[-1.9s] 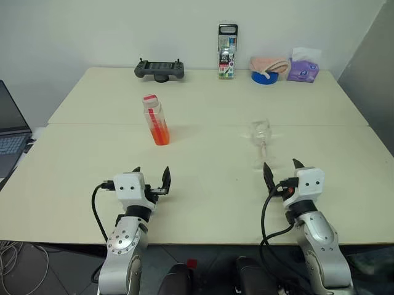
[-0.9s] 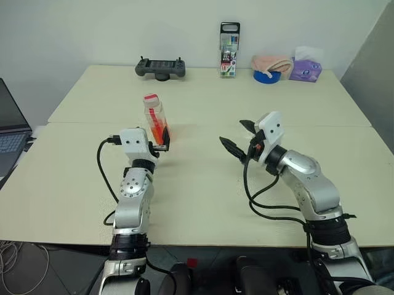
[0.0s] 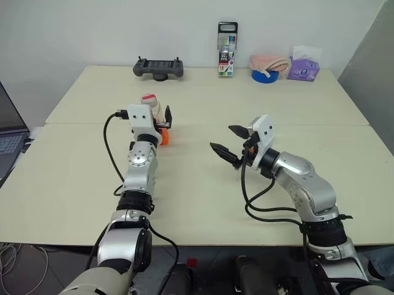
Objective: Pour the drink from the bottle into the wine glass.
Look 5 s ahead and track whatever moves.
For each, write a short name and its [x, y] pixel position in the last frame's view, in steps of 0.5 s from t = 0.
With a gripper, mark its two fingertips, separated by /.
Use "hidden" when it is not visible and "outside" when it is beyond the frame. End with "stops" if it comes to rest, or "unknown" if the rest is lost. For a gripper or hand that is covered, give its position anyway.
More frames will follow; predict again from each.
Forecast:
clear bottle of orange drink: [156, 121] [156, 121] [181, 136] [205, 151] [217, 158] [218, 158] [225, 165] [228, 167] [225, 163] stops
bottle cap with red stripe: [149, 100] [149, 100] [177, 113] [205, 127] [218, 134] [220, 134] [226, 143] [227, 146] [225, 142] stops
left gripper: [141, 106]/[168, 105] [147, 109]/[161, 107] [171, 122]/[187, 126] [196, 134]/[214, 145] [208, 140]/[227, 154] [209, 140]/[229, 153] [217, 146]/[238, 161] [219, 149]/[239, 165] [216, 146]/[235, 162] stops
right gripper: [210, 143]/[228, 127] [212, 144]/[231, 130] [209, 142]/[228, 125] [206, 140]/[224, 121] [206, 140]/[222, 124] [209, 139]/[221, 125] [218, 153]/[220, 136] [221, 159]/[220, 132] [214, 154]/[225, 123] [211, 144]/[231, 125] [214, 140]/[229, 129]

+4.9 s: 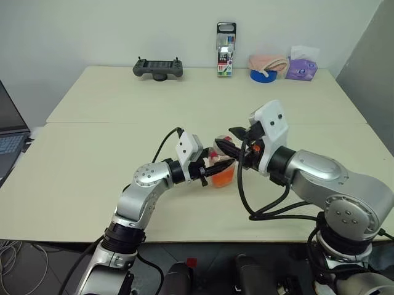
right gripper: [215, 140]/[229, 129] [213, 141]/[227, 130] [211, 143]/[225, 132] [220, 155]/[225, 135] [228, 162]/[228, 134] [232, 157]/[238, 129] [215, 149]/[232, 127] [205, 141]/[228, 124] [208, 141]/[231, 123] [214, 147]/[237, 128] [219, 154]/[239, 132]

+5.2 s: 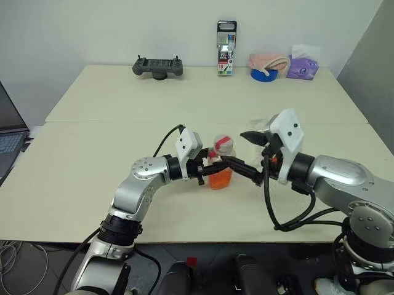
clear bottle of orange drink: [220, 165] [220, 163] [220, 163] [220, 162] [220, 165] [219, 154] [208, 145] [182, 134] [148, 125] [129, 121] [131, 122]
bottle cap with red stripe: [223, 144] [223, 142] [223, 142] [223, 141] [237, 141] [322, 155] [317, 157] [306, 162] hidden hidden hidden
left gripper: [213, 147]/[231, 163] [213, 146]/[231, 162] [213, 146]/[231, 161] [213, 146]/[233, 160] [213, 149]/[233, 163] [211, 138]/[231, 151] [199, 130]/[219, 140] [172, 121]/[192, 127] [137, 113]/[156, 114] [118, 114]/[137, 113] [125, 132]/[145, 137]
right gripper: [220, 157]/[240, 134] [209, 145]/[231, 129] [211, 146]/[229, 134] [213, 143]/[227, 133] [228, 147]/[237, 131] [313, 153]/[324, 146] [309, 154]/[323, 149] [277, 153]/[302, 144] [214, 153]/[233, 134] [180, 150]/[198, 126] [206, 142]/[225, 123]

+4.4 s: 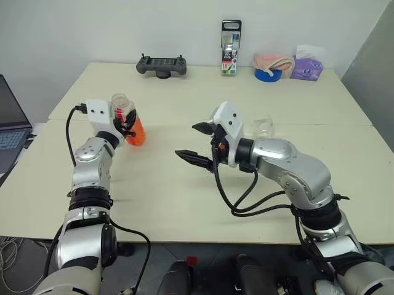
clear wine glass: [266, 144] [266, 144] [266, 144] [265, 144] [266, 134] [266, 124] [235, 109] [211, 115] [217, 128] [225, 139] [225, 140]
left gripper: [117, 111]/[135, 109] [124, 129]/[143, 132] [130, 147]/[151, 156] [162, 165]/[180, 183] [174, 166]/[192, 184] [187, 167]/[204, 185] [163, 158]/[184, 174] [148, 152]/[170, 166] stops
right gripper: [175, 151]/[192, 127] [201, 143]/[219, 123] [227, 135]/[247, 120] [246, 132]/[265, 125] [250, 130]/[263, 123] [254, 127]/[262, 121] [228, 119]/[235, 116] [207, 126]/[214, 124] [212, 138]/[220, 138] [217, 150]/[226, 149] [217, 162]/[226, 157]

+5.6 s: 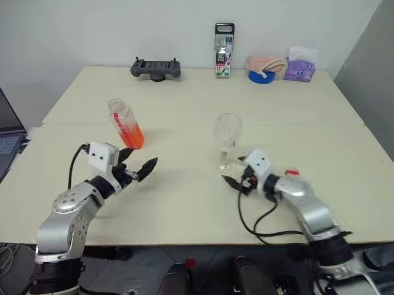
clear bottle of orange drink: [126, 124] [124, 125] [126, 124] [126, 124] [127, 124] [138, 120] [185, 103] [202, 97] [205, 94] [207, 91] [209, 89]
left gripper: [135, 148]/[158, 157] [101, 124]/[131, 130] [104, 114]/[134, 119] [113, 108]/[141, 109] [115, 109]/[141, 110] [128, 107]/[147, 107] [185, 87]/[201, 101] [210, 84]/[220, 99] [215, 86]/[223, 90] [220, 88]/[226, 82] [222, 89]/[229, 82]
right gripper: [221, 175]/[238, 158] [273, 136]/[283, 103] [268, 143]/[276, 110] [270, 146]/[278, 115] [269, 146]/[278, 115] [265, 147]/[279, 118] [257, 161]/[274, 136] stops

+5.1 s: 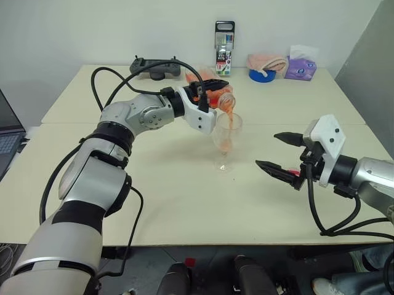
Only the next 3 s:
clear bottle of orange drink: [209, 88] [208, 88] [207, 88] [207, 87] [187, 90] [145, 103] [132, 120]
left gripper: [222, 89]/[229, 82] [222, 90]/[228, 83] [221, 89]/[227, 83] [221, 83]/[226, 84] [191, 75]/[200, 89] [135, 91]/[155, 91] [121, 107]/[139, 105]
right gripper: [255, 162]/[273, 136] [254, 159]/[272, 133] [252, 155]/[271, 130] [252, 152]/[271, 127] [242, 130]/[263, 103] [211, 109]/[233, 80] [188, 125]/[207, 98]

